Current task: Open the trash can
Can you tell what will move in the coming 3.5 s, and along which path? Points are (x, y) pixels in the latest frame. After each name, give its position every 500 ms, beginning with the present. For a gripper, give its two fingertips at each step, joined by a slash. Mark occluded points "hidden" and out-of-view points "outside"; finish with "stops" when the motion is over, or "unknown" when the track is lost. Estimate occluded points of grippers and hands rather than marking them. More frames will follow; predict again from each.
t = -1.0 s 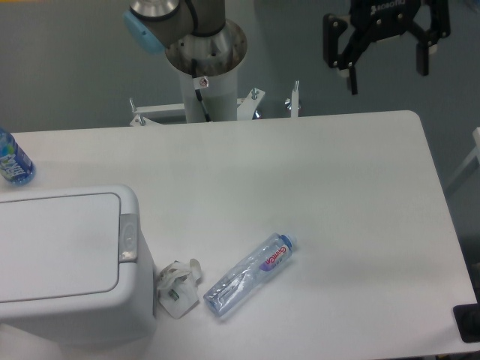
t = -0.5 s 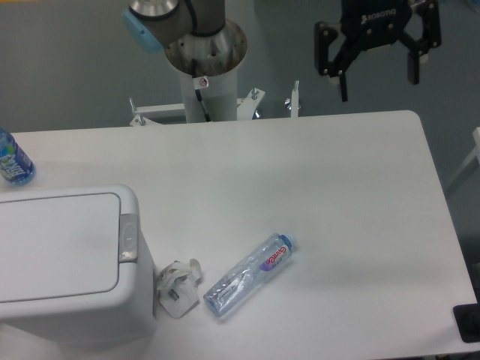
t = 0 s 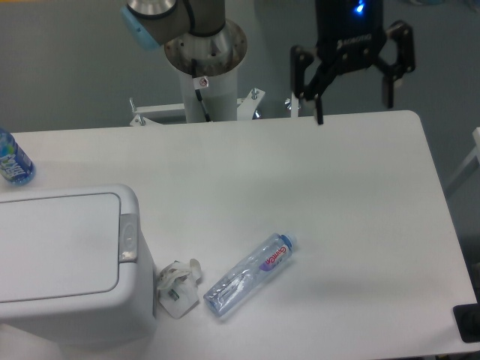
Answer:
gripper: (383, 105)/(320, 120) (314, 155)/(255, 166) (245, 201)/(187, 206) (215, 227)/(156, 230) (198, 239)/(139, 241) (195, 242)/(136, 244) stops

